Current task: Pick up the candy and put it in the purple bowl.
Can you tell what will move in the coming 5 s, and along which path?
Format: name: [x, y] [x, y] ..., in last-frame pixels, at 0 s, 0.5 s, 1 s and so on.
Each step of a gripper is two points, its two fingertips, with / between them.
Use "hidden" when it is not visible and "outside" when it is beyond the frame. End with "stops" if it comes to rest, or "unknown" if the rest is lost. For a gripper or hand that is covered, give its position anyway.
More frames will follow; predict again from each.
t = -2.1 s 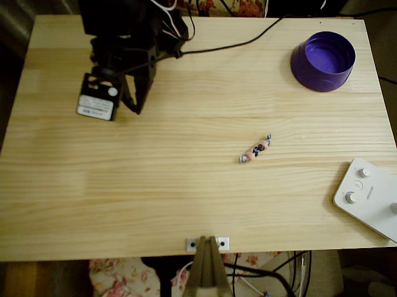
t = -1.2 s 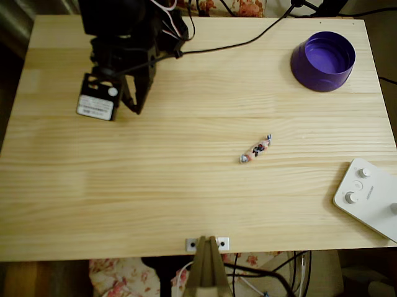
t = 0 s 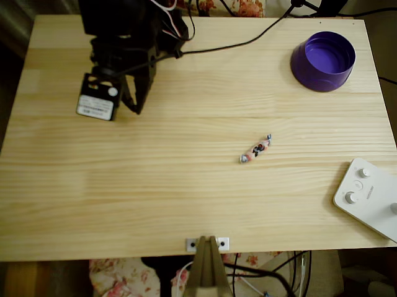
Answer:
gripper: [138, 113]/[138, 113] [144, 114]/[143, 114] [143, 114]/[143, 114] [144, 115]/[143, 115] [151, 124]/[150, 124] [172, 155]/[171, 155] [220, 169]/[220, 170] [254, 164]/[254, 169] [267, 146]/[273, 158] [255, 141]/[263, 155] [263, 142]/[272, 155]

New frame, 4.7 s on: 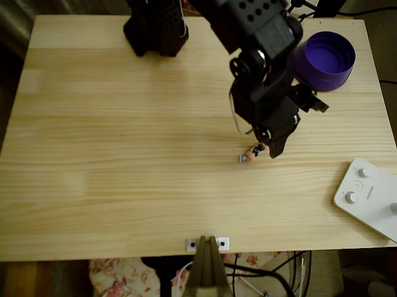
wrapped candy: [256, 150] [256, 150] [255, 148] [252, 145] [249, 145] [247, 99] hidden hidden hidden [341, 38] [339, 41]
gripper: [262, 144]/[270, 157] [261, 142]/[270, 155] [253, 143]/[261, 154] [253, 145]/[256, 150] [250, 152]/[250, 157] [252, 104]/[250, 110] [288, 1]/[288, 6] outside [349, 5]/[352, 11] [350, 35]/[351, 40] [348, 33]/[351, 41]

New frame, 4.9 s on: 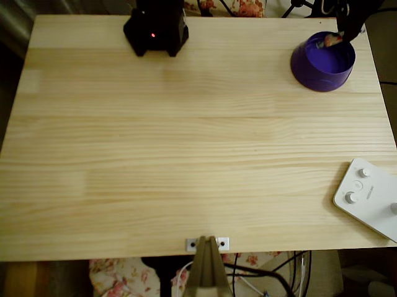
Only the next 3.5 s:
wrapped candy: [341, 37] [335, 58] [332, 66] stops
gripper: [348, 32]/[350, 38] [348, 39]/[352, 53] [313, 54]/[313, 55] [247, 94]/[247, 95] [129, 128]/[128, 128] [123, 112]/[122, 112] [134, 110]/[133, 110] [136, 111]/[135, 111]

